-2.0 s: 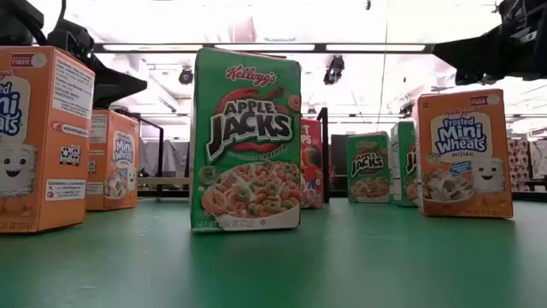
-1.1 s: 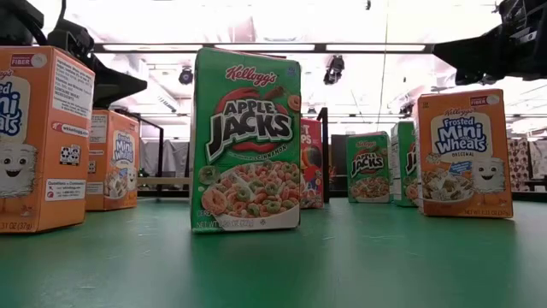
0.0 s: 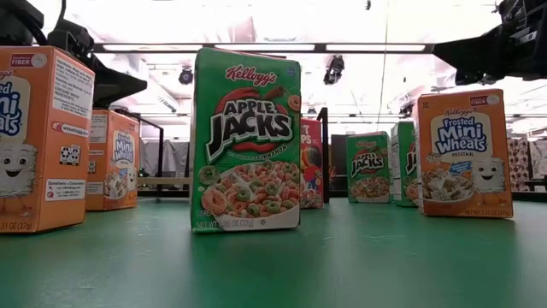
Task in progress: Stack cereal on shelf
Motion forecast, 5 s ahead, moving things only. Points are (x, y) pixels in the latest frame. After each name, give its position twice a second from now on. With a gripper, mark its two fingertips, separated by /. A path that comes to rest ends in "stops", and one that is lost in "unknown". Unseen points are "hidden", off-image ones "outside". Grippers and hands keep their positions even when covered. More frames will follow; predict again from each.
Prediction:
robot's left gripper: (146, 87)/(146, 87) (146, 87)/(146, 87) (143, 52)/(143, 52) (138, 13)/(138, 13) (152, 13)/(152, 13) (155, 12)/(155, 12) outside outside outside stops
robot's right gripper: (429, 66)/(429, 66) (429, 66)/(429, 66) (431, 61)/(431, 61) (438, 46)/(438, 46) (416, 62)/(416, 62) (376, 27)/(376, 27) (369, 41)/(369, 41) (408, 73)/(408, 73) (393, 89)/(393, 89) (406, 86)/(402, 87) (414, 96)/(410, 99)

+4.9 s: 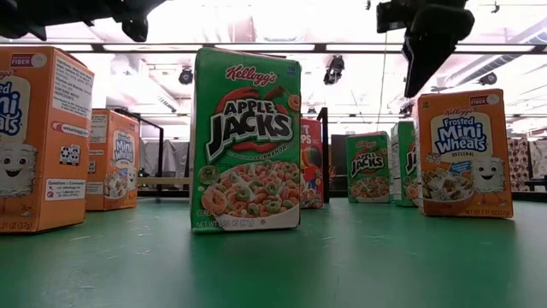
green Apple Jacks cereal box: (419, 164) (419, 164) (419, 164) (417, 162) (388, 101) (316, 30) (272, 49) hidden hidden hidden hidden
robot's right gripper: (411, 97)/(408, 98) (426, 118)/(415, 121) (422, 128)/(414, 130) (419, 128)/(414, 130) (389, 62)/(387, 67) outside/(327, 4) (275, 36)/(277, 38) (251, 84)/(253, 84) (248, 112)/(249, 111) (247, 112)/(250, 110) (252, 86)/(253, 88)

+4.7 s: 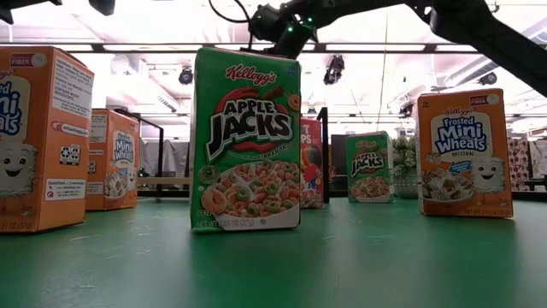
robot's left gripper: outside outside outside outside (236, 23)/(236, 23) (272, 77)/(271, 76) (283, 97)/(279, 91) (282, 105)/(278, 102) (280, 120)/(274, 118) (277, 131)/(272, 129) (274, 131)/(270, 130)
robot's right gripper: (248, 111)/(251, 110) (262, 83)/(261, 84) (246, 80)/(246, 80) (276, 75)/(276, 75) (311, 37)/(311, 37) (326, 46)/(326, 47) (336, 56)/(336, 57) stops

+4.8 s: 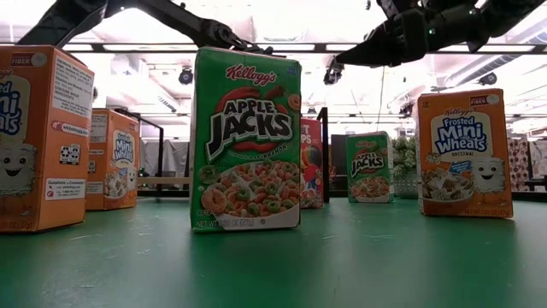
green Apple Jacks cereal box: hidden hidden hidden hidden hidden (199, 145) (192, 150) stops
robot's left gripper: (275, 132)/(271, 130) (271, 126)/(268, 124) (240, 125)/(237, 121) (225, 121)/(223, 117) (213, 124)/(212, 122) (196, 129)/(195, 129) (194, 133)/(193, 133) (194, 137)/(192, 137) (192, 138)/(190, 138) (191, 134)/(189, 135) (196, 123)/(194, 122)

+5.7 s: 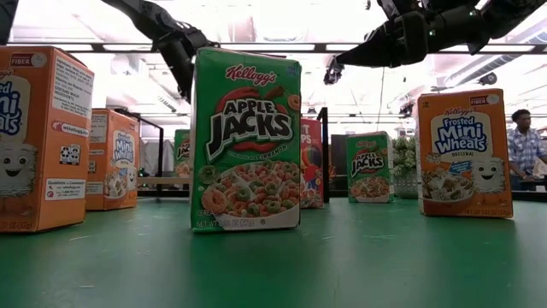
robot's left gripper: (208, 119)/(208, 119) (203, 132)/(203, 132) (203, 132)/(203, 132) (207, 116)/(207, 116) (227, 58)/(227, 58) (209, 28)/(209, 28) (199, 18)/(199, 18) (198, 30)/(198, 30) (198, 32)/(198, 32) stops
robot's right gripper: (336, 59)/(336, 59) (336, 60)/(336, 60) (336, 60)/(336, 60) (336, 60)/(336, 60) (333, 48)/(333, 48) (330, 35)/(329, 35) (304, 49)/(304, 49) (304, 82)/(304, 82) (293, 91)/(290, 97) (296, 108)/(288, 117) (304, 135)/(297, 141)

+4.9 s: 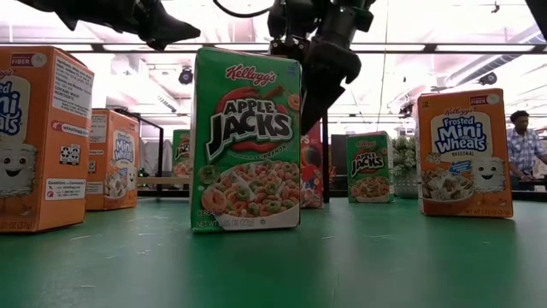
robot's left gripper: (199, 34)/(199, 34) (199, 34)/(199, 34) (199, 34)/(199, 34) (198, 24)/(198, 24) (190, 24)/(190, 24) (190, 26)/(190, 26) stops
robot's right gripper: (305, 135)/(297, 141) (302, 134)/(297, 138) (278, 100)/(276, 106) (252, 81)/(254, 84) (239, 111)/(241, 111) (243, 124)/(246, 123) (242, 127)/(246, 126) (248, 101)/(251, 103) (268, 137)/(269, 137) (255, 134)/(256, 134) (244, 136)/(244, 136)

